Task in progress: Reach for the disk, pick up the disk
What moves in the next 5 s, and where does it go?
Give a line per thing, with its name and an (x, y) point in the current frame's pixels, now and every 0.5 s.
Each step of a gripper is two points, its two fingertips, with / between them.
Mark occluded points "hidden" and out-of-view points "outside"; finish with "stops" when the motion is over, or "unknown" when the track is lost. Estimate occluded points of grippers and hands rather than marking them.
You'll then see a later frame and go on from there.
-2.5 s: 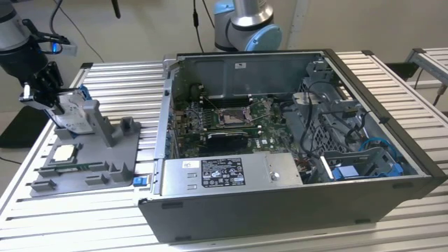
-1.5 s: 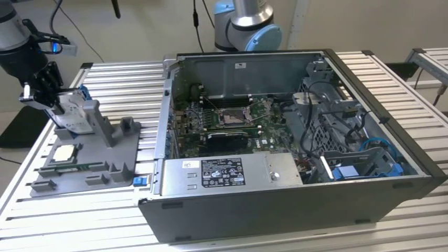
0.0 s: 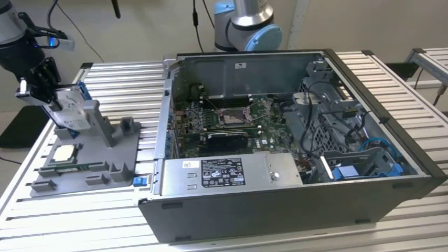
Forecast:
hard disk in blue caddy: (71, 109) (69, 106) (68, 104) (66, 102) (65, 100) (64, 98) (63, 95) (62, 93) (60, 91) (59, 89) (57, 86)
gripper: (59, 109)/(59, 109) (57, 106)/(57, 106) (55, 104)/(55, 104) (53, 102)/(53, 102) (52, 100)/(52, 100) (51, 98)/(51, 98) (49, 95)/(49, 95) (47, 93)/(47, 93) (46, 91)/(46, 91) (44, 88)/(44, 88) (42, 86)/(42, 86)

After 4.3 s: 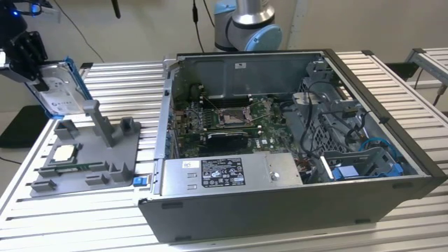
hard disk in blue caddy: (59, 90) (58, 87) (57, 85) (55, 83) (54, 80) (53, 78) (51, 76) (50, 73) (49, 71) (47, 68) (44, 64)
gripper: (45, 89)/(45, 89) (43, 87)/(43, 87) (41, 84)/(41, 84) (40, 82)/(40, 82) (38, 79)/(38, 79) (37, 78)/(37, 78) (35, 75)/(35, 75) (34, 73)/(34, 73) (32, 71)/(32, 71) (30, 69)/(30, 69) (28, 65)/(28, 65)

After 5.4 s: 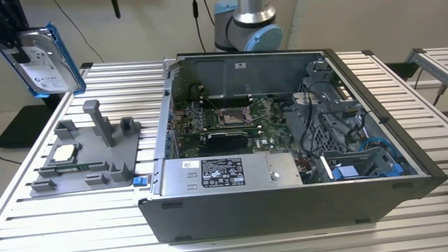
hard disk in blue caddy: (42, 62) (39, 57) (37, 52) (34, 48) (31, 43) (29, 39) (26, 34) (24, 30) (21, 26) (19, 22) (18, 20)
gripper: (25, 61)/(25, 61) (21, 56)/(21, 56) (18, 51)/(18, 51) (15, 47)/(15, 47) (12, 42)/(12, 42) (8, 37)/(8, 37) (5, 32)/(5, 32) (1, 27)/(1, 27) outside outside outside

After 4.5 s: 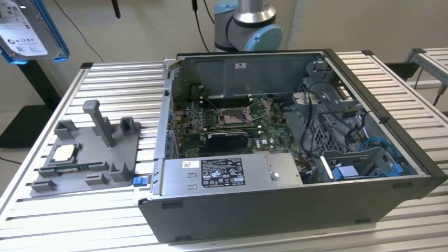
hard disk in blue caddy: (19, 22) (18, 20) (17, 18) (16, 17) (17, 16) (20, 16) (23, 16) (29, 16) (38, 15) (48, 15) (58, 15)
gripper: outside outside outside outside outside outside outside (5, 10)/(5, 10) (16, 10)/(16, 10) (29, 10)/(29, 10) (40, 10)/(40, 10)

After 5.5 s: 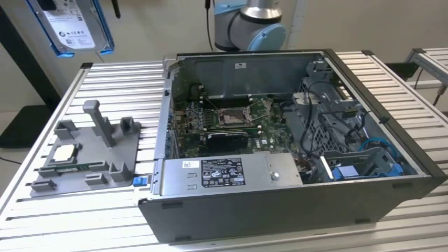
hard disk in blue caddy: (68, 15) (77, 14) (85, 14) (94, 13) (106, 13) (117, 13) (128, 12) (139, 12) (150, 12) (161, 11) (171, 11)
gripper: (51, 10)/(51, 10) (60, 9)/(60, 9) (70, 9)/(70, 9) (81, 9)/(81, 9) (92, 8)/(92, 8) (104, 8)/(104, 8) (115, 8)/(115, 8) (126, 7)/(126, 7) (138, 7)/(138, 7) (148, 7)/(148, 7) (159, 6)/(159, 6)

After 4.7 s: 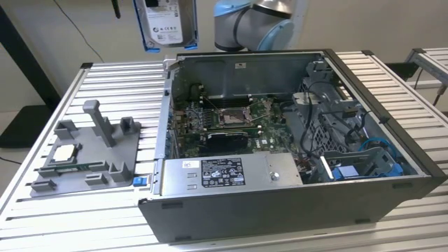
hard disk in blue caddy: (165, 11) (175, 11) (185, 10) (195, 10) (206, 10) (216, 9) (224, 9) (234, 9) (243, 8) (251, 8) (263, 8)
gripper: (153, 7)/(153, 7) (163, 6)/(163, 6) (174, 6)/(174, 6) (184, 6)/(184, 6) (195, 5)/(195, 5) (204, 5)/(204, 5) (214, 5)/(214, 5) (223, 4)/(223, 4) (233, 4)/(233, 4) (243, 4)/(243, 4) (252, 4)/(252, 4)

